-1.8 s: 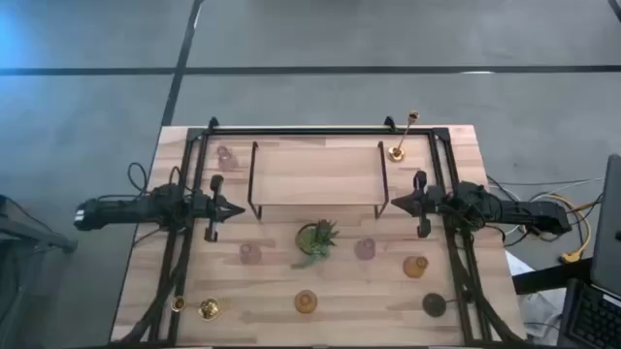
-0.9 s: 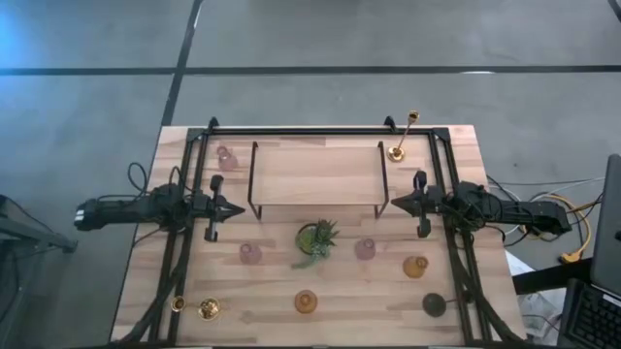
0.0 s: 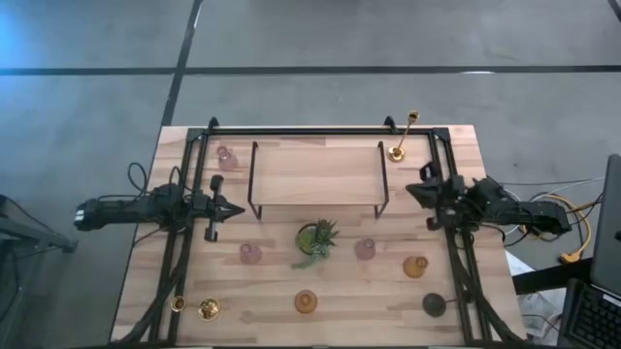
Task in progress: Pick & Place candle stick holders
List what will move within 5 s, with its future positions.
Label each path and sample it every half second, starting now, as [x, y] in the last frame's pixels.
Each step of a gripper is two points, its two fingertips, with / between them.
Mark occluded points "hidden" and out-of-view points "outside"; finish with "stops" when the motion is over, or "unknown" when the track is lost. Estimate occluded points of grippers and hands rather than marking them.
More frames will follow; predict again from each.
robot's right gripper: [408, 186]/[408, 186] [432, 192]/[432, 192] [372, 205]/[372, 205] [377, 227]/[377, 227] [402, 241]/[402, 241] [420, 249]/[420, 249] [425, 255]/[430, 250] [421, 261]/[428, 253] [422, 261]/[428, 255] [421, 264]/[422, 262] [418, 267]/[419, 266]

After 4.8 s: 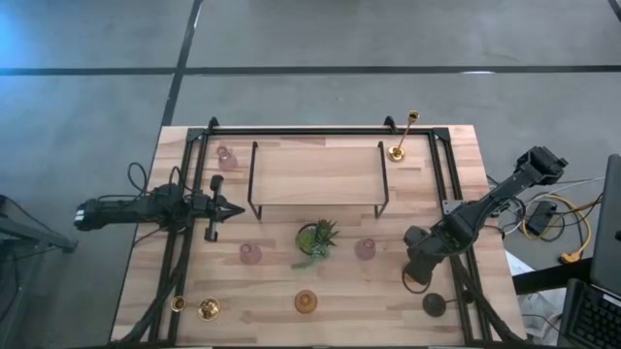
amber glass candle holder: [415, 269] [400, 246] [385, 222] [368, 192] [358, 166] [371, 170] stops
robot's right gripper: [419, 267]/[420, 266] [420, 265]/[421, 264] [397, 230]/[397, 229] [374, 182]/[374, 181] [366, 158]/[366, 157] [377, 164]/[377, 164] [378, 163]/[378, 162] [372, 161]/[374, 158] [373, 160]/[376, 153] [373, 160]/[377, 150] [371, 147]/[375, 137]

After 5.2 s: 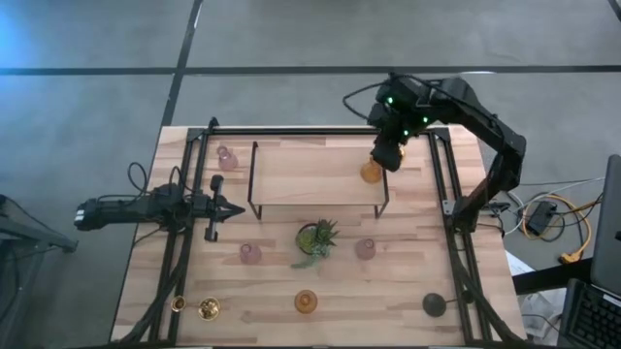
pink glass candle holder: [365, 249] [365, 249] [365, 249] [365, 249] [365, 249] [365, 249] [365, 249] [365, 249] [366, 248] [366, 245] [361, 225]
robot's right gripper: [370, 156]/[373, 147] [379, 218]/[380, 212] [385, 241]/[387, 235] [385, 259]/[390, 248] [380, 257]/[386, 245] [371, 258]/[378, 247] [365, 253]/[371, 242] [360, 251]/[367, 240] [357, 246]/[363, 236] [355, 252]/[358, 246] [352, 231]/[355, 223]

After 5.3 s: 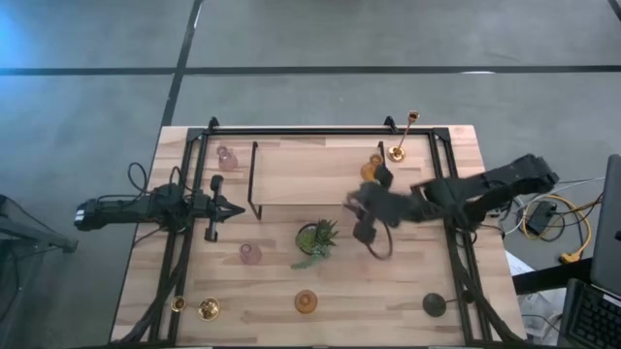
pink glass candle holder: [355, 202] [351, 180] [348, 159] [344, 153] [344, 157] [345, 158] [347, 158] [348, 158] [347, 164] [343, 169] [343, 169]
robot's right gripper: [343, 203]/[346, 195] [333, 175]/[334, 167] [335, 162]/[334, 154] [335, 162]/[333, 154] [335, 166]/[334, 159] [336, 168]/[335, 161] [337, 169]/[335, 160] [340, 165]/[338, 157] [340, 167]/[339, 158] [342, 169]/[341, 159] [345, 168]/[343, 155]

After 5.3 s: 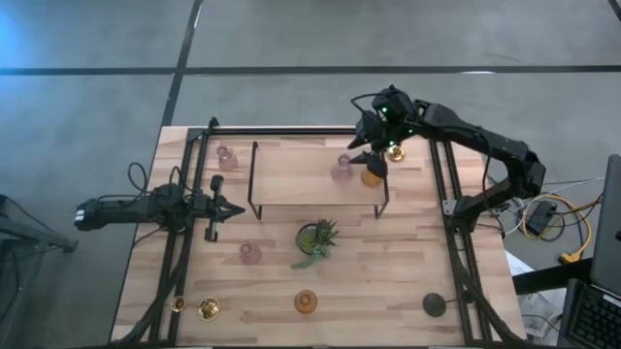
robot's right gripper: [348, 162]/[348, 149] [369, 161]/[369, 155] [371, 165]/[371, 162] [373, 161]/[373, 159] [371, 158]/[371, 155] [348, 160]/[348, 157] [342, 159]/[342, 156] [346, 161]/[346, 158] [349, 161]/[349, 158] [350, 156]/[350, 153] [343, 156]/[343, 154]

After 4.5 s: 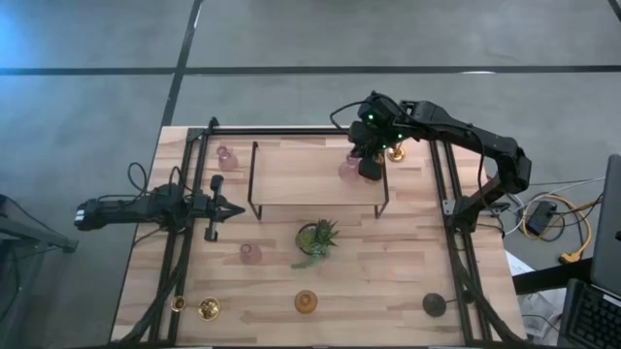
robot's left gripper: [246, 211]/[246, 212] [246, 211]/[246, 212] [246, 211]/[246, 212] [246, 211]/[246, 212] [246, 211]/[245, 211] [240, 206]/[239, 207] [234, 204]/[234, 204] stops
robot's right gripper: [350, 156]/[350, 153] [343, 156]/[343, 154] [346, 198]/[346, 197] [357, 233]/[357, 233] [365, 238]/[365, 238] [352, 267]/[352, 267] [336, 279]/[336, 279] [324, 294]/[323, 291] [317, 307]/[313, 293] [310, 288]/[309, 277] [305, 296]/[304, 287]

